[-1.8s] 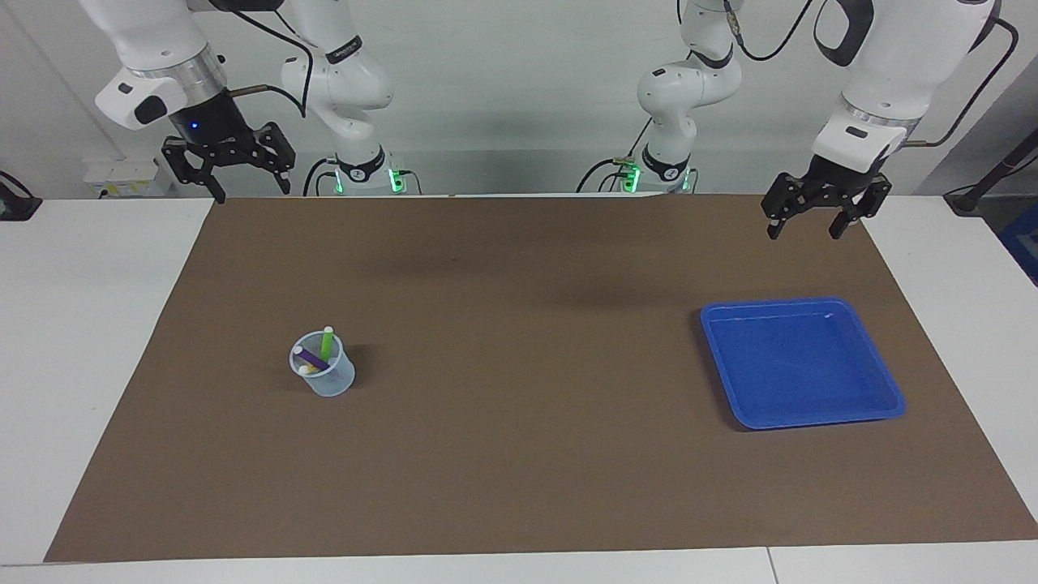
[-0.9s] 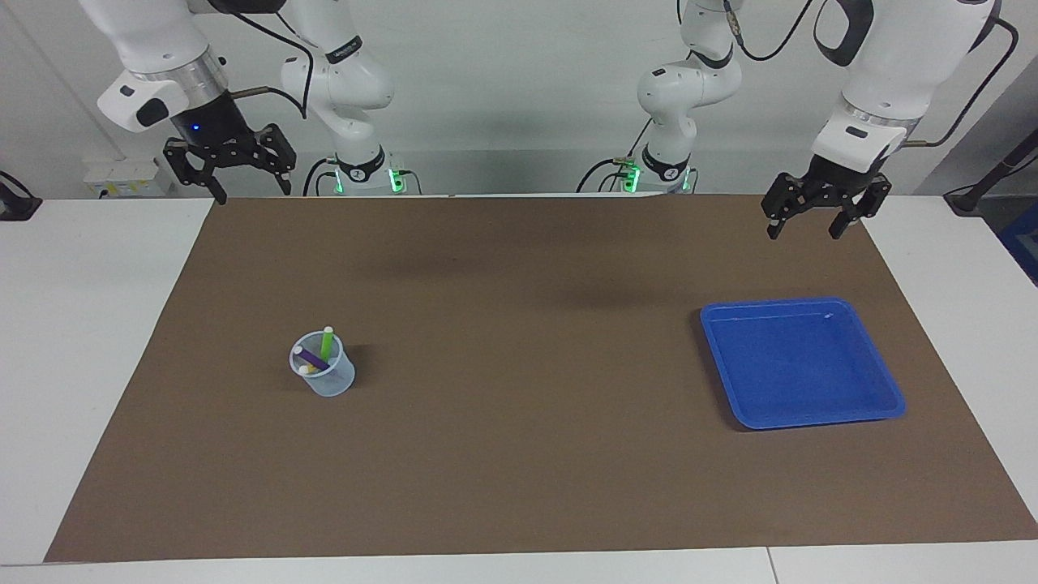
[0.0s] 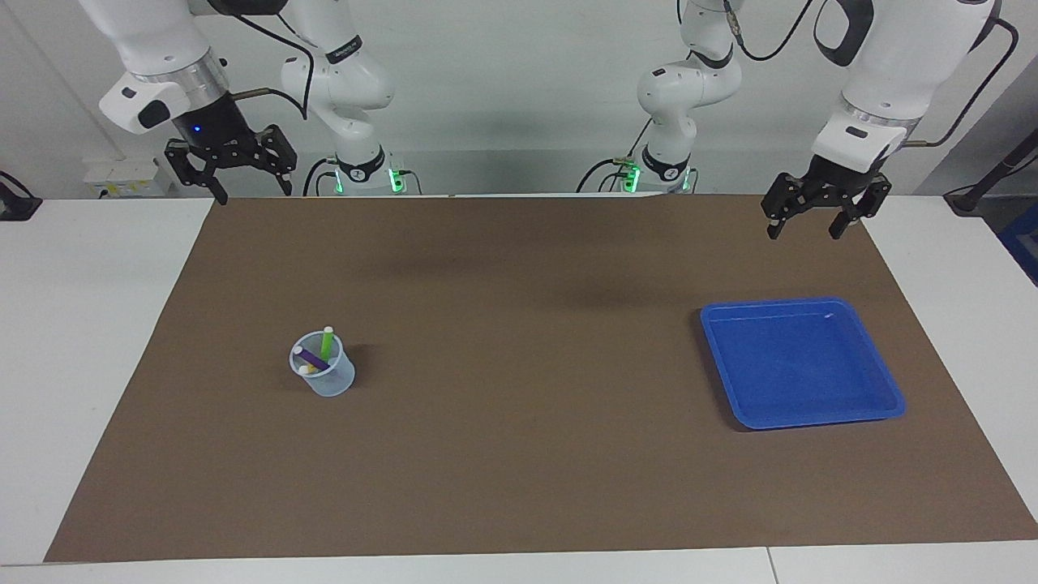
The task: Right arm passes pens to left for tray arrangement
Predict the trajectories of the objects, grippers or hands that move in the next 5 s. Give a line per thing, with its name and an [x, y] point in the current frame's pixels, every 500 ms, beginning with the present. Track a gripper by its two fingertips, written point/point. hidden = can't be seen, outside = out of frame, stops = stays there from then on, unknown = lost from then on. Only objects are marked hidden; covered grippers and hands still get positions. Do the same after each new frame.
robot's right gripper: [227, 200]/[287, 191] [228, 199]/[288, 190] [213, 202]/[274, 191] [222, 208]/[281, 197] [245, 242]/[302, 233] [282, 281]/[337, 273] [299, 320]/[351, 310] [297, 330]/[348, 316] [312, 332]/[356, 317] [315, 333]/[350, 320] [318, 333]/[346, 322]

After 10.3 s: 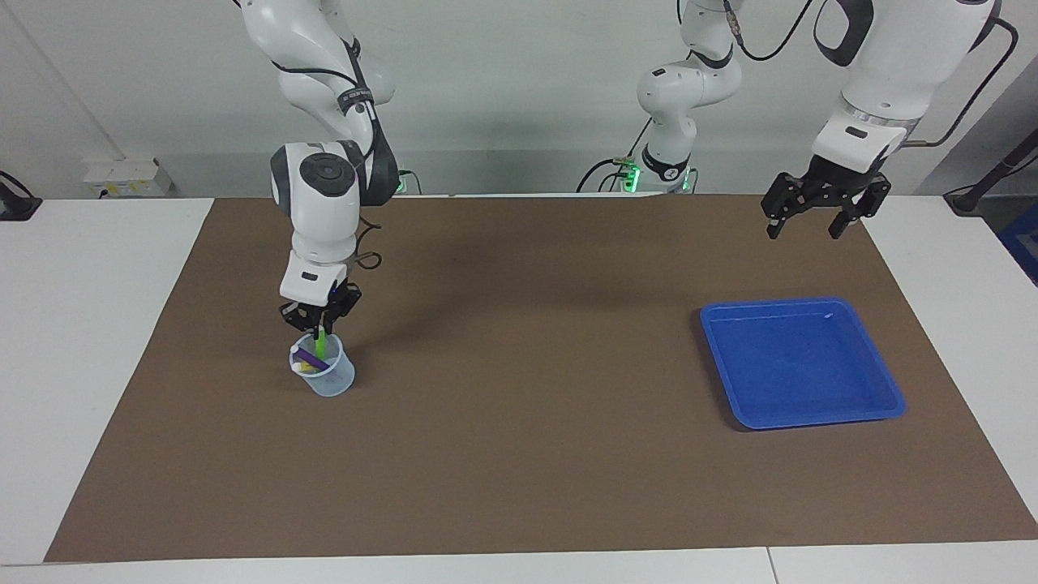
green pen: [323, 357] [320, 353] [308, 329] [296, 305] [303, 273] [336, 250] [370, 243] [423, 243] [483, 254] [527, 256] [559, 261]
robot's left gripper: [775, 234]/[832, 233] [775, 234]/[832, 233] [775, 234]/[832, 233] [775, 234]/[832, 233] [775, 234]/[832, 233] [775, 234]/[832, 233] [781, 236]/[836, 233] [736, 238]/[771, 222] [687, 226]/[703, 208] [676, 253]/[674, 223] [624, 267]/[619, 236]
robot's right gripper: [316, 336]/[325, 332] [313, 334]/[323, 331] [297, 316]/[307, 312] [282, 281]/[293, 277] [280, 235]/[291, 230] [317, 217]/[328, 213] [367, 205]/[377, 202] [426, 207]/[435, 204] [486, 224]/[495, 223] [511, 220]/[519, 219] [546, 225]/[555, 224]

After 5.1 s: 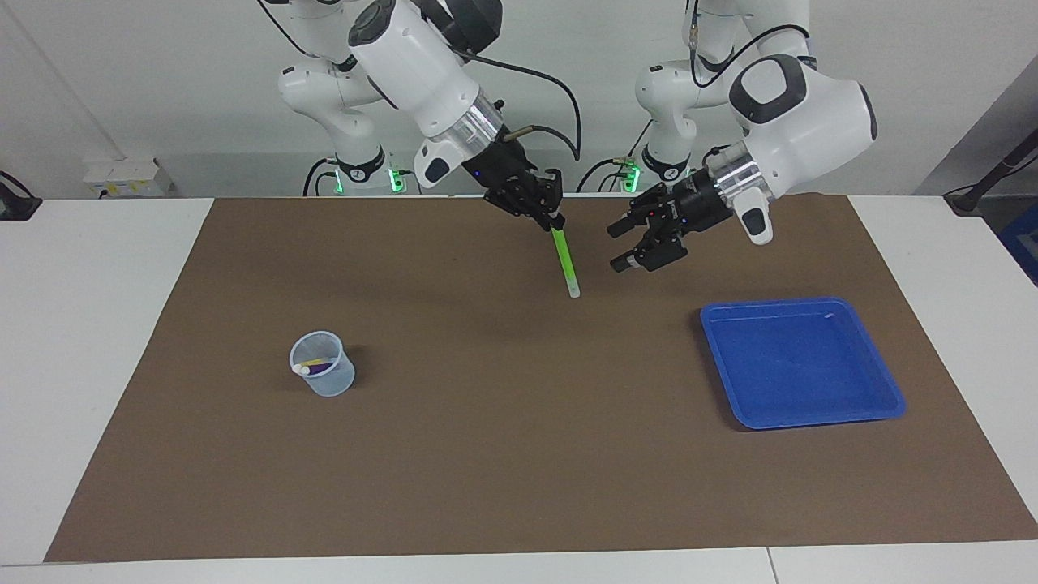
green pen: [566, 263] [588, 259] [586, 260] [586, 259] [587, 258] [598, 257] [631, 263] [683, 280] [741, 296] [804, 310] [836, 332]
robot's left gripper: [609, 266]/[605, 235] [593, 269]/[593, 241] [591, 268]/[593, 248] [587, 266]/[589, 250] [586, 263]/[587, 257] [589, 263]/[590, 258] [624, 269]/[626, 265] [679, 285]/[685, 284] [738, 300]/[746, 300] [798, 306]/[806, 305] [831, 329]/[839, 328]
robot's right gripper: [555, 227]/[564, 226] [573, 224]/[582, 223] [572, 225]/[581, 224] [572, 225]/[581, 224] [570, 227]/[579, 226] [561, 227]/[585, 225] [494, 231]/[541, 228] [386, 245]/[439, 238] [295, 291]/[350, 275] [294, 342]/[347, 316] [300, 365]/[341, 327]

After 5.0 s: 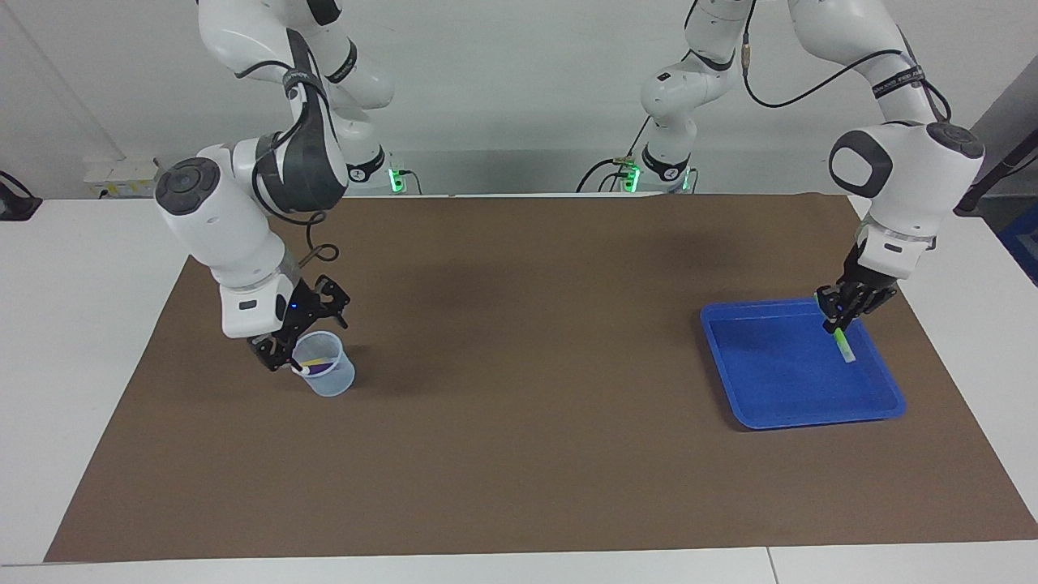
green pen: [838, 334] [838, 350] [853, 360] [848, 358] [844, 357] [840, 357] stops
robot's left gripper: [832, 331]/[840, 330] [834, 364]/[842, 363] [850, 362]/[858, 361] [844, 358]/[852, 357] [838, 357]/[845, 357] [836, 358]/[844, 357] [838, 360]/[846, 359] [832, 360]/[849, 359] [828, 360]/[856, 358] stops
robot's right gripper: [300, 368]/[341, 329] [304, 384]/[337, 342] [295, 384]/[325, 343] [302, 383]/[328, 347] [308, 378]/[325, 353] stops

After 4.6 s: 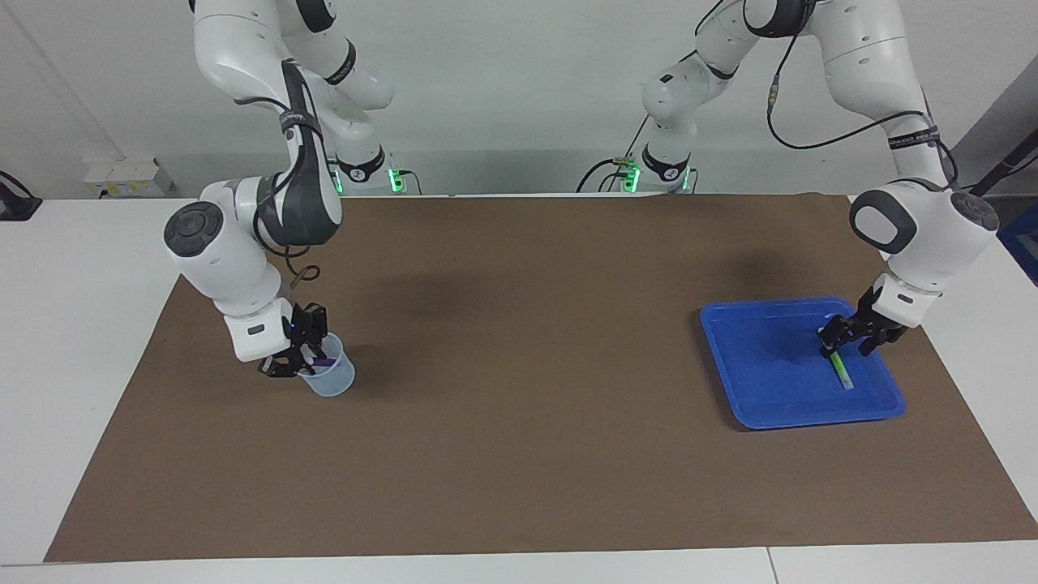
purple pen: [321, 363] [321, 362] [321, 361] [319, 357] [312, 331] [305, 287] [341, 261] [427, 261] [513, 271] [571, 280] [576, 283]
robot's left gripper: [827, 355]/[863, 352] [820, 357]/[862, 354] [824, 352]/[867, 350] [807, 341]/[853, 343] [791, 325]/[837, 329] [756, 320]/[794, 321] [712, 306]/[737, 296] [679, 303]/[690, 278] [647, 295]/[648, 258] [611, 291]/[612, 250] [606, 299]/[602, 265]
robot's right gripper: [311, 371]/[321, 358] [312, 368]/[320, 356] [312, 363]/[319, 354] [311, 358]/[318, 349] [302, 334]/[310, 326] [284, 284]/[294, 276] [316, 253]/[326, 245] [434, 248]/[445, 243] [502, 256]/[511, 253] [557, 270]/[566, 268] [556, 272]/[565, 270]

